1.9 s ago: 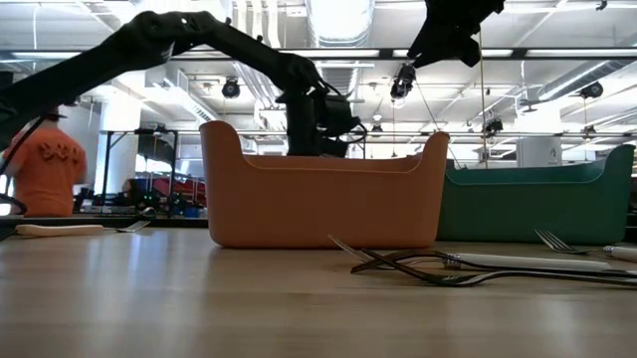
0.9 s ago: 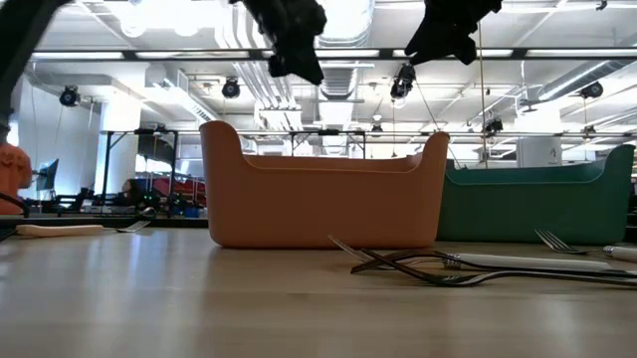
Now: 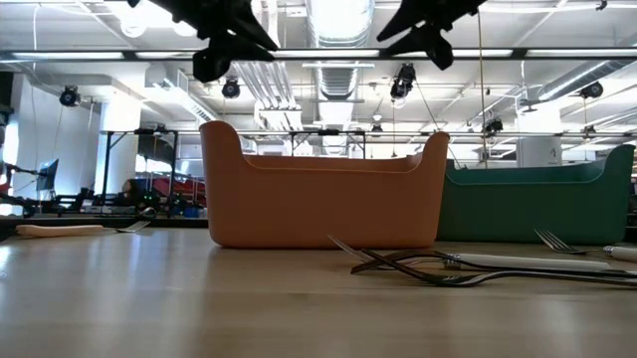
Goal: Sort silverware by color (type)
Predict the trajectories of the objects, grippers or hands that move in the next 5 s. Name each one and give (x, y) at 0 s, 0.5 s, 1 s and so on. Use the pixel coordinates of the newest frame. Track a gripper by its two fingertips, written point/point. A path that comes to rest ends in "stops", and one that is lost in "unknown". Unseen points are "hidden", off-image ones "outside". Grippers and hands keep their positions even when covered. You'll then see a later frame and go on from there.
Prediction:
white-handled fork: (621, 251) (621, 251) (621, 251) (621, 251) (621, 251) (621, 251) (621, 251) (621, 251) (617, 252) (598, 233) (540, 133)
robot's right gripper: (378, 40)/(383, 52) (368, 18)/(372, 33) (377, 23)/(382, 38) outside (635, 15)/outside outside outside (623, 263)/outside (625, 272)/outside (635, 218)/outside (574, 36)/(577, 41)

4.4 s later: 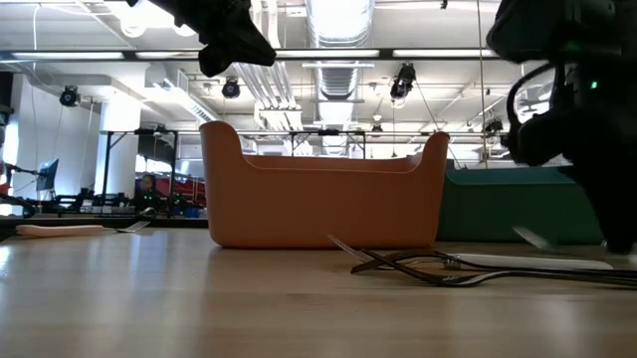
white-handled fork: (609, 254) (551, 153) (494, 53) (487, 140) (503, 182) hidden hidden hidden hidden hidden hidden
robot's left gripper: (272, 61)/(274, 56) (272, 61)/(274, 56) (278, 52)/(279, 47) (269, 45)/(272, 40) (248, 28)/(250, 24) (241, 37)/(244, 34) (241, 43)/(244, 40) (202, 104)/(207, 102) (137, 116)/(143, 114) outside outside
robot's right gripper: (635, 247)/outside (604, 70)/(607, 74) (468, 58)/(470, 60) (476, 139)/(476, 140) (508, 191)/(507, 191) (504, 205)/(503, 205) (497, 215)/(496, 215) (485, 191)/(486, 190) (421, 116)/(426, 119) (405, 97)/(411, 100) (406, 97)/(411, 101)

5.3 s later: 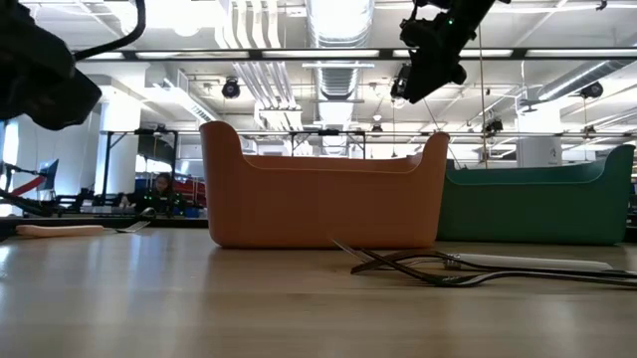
dark metal fork: (2, 237) (2, 240) (2, 244) (29, 143) (131, 79) (245, 85) (295, 113) (316, 143) hidden hidden hidden
robot's left gripper: outside outside outside outside (155, 55)/(155, 54) (259, 80)/(259, 80) (299, 118)/(299, 118) (323, 140)/(323, 140) (314, 190)/(314, 190) (313, 191)/(313, 190) (330, 150)/(330, 148)
robot's right gripper: (406, 98)/(412, 101) (406, 98)/(412, 101) (406, 98)/(412, 101) (406, 98)/(412, 101) (406, 98)/(412, 102) (406, 97)/(411, 100) (419, 63)/(425, 68) (421, 60)/(426, 66) (418, 66)/(424, 72) (419, 67)/(424, 72) (431, 73)/(437, 79)

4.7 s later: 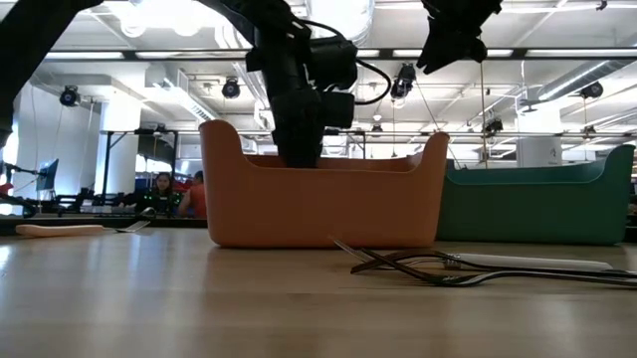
white-handled fork: (478, 261) (478, 261) (478, 261) (478, 261) (478, 261) (478, 261) (478, 261) (476, 260) (473, 259) (478, 259) (512, 259)
robot's left gripper: (314, 190)/(314, 188) (331, 118)/(331, 116) (311, 52)/(311, 49) (288, 12)/(289, 6) (275, 5)/outside (274, 10)/(275, 4) (271, 16)/(272, 11) stops
robot's right gripper: (419, 67)/(425, 72) (444, 73)/(452, 80) (456, 36)/(463, 50) outside/(578, 19) outside/(613, 96) (594, 186)/(562, 192) (525, 235)/(504, 233) (521, 254)/(503, 251) (514, 268)/(490, 263) (506, 274)/(501, 274) (532, 219)/(532, 219)

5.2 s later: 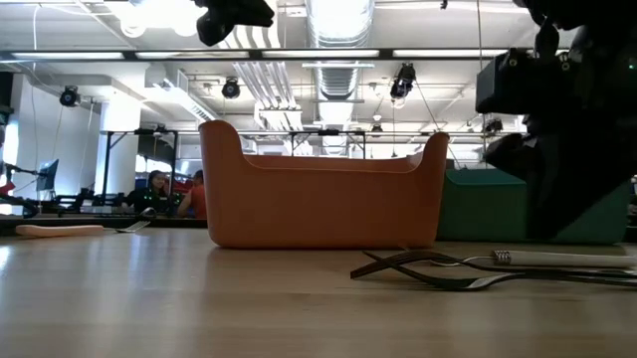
white-handled fork: (526, 259) (526, 259) (524, 259) (522, 259) (523, 258) (524, 257) (541, 256) (564, 256) (577, 256) stops
robot's right gripper: (540, 238)/(539, 238) (517, 226)/(512, 227) (507, 236)/(479, 240) (502, 262)/(475, 261) (514, 262)/(489, 257) (516, 292)/(503, 288) (523, 278)/(522, 278) (535, 201)/(534, 201) (566, 188)/(565, 188) (574, 172)/(569, 175) (600, 230)/(557, 233)

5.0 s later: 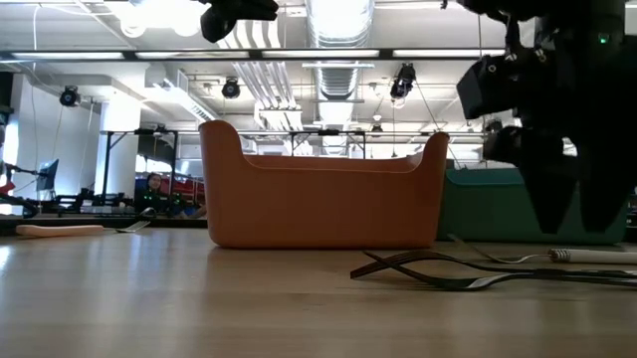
white-handled fork: (577, 256) (577, 256) (568, 256) (530, 248) (526, 248) (524, 249) (524, 249) (524, 249) (524, 249) (536, 247) (557, 245)
robot's right gripper: (600, 230)/(557, 233) (599, 306)/(576, 300) (580, 279)/(576, 278) (577, 147)/(577, 148) (510, 185)/(509, 185) (476, 211)/(473, 211) (497, 236)/(488, 235) (496, 242)/(490, 242) (488, 256)/(482, 255) (494, 265)/(493, 265) (516, 243)/(515, 243)

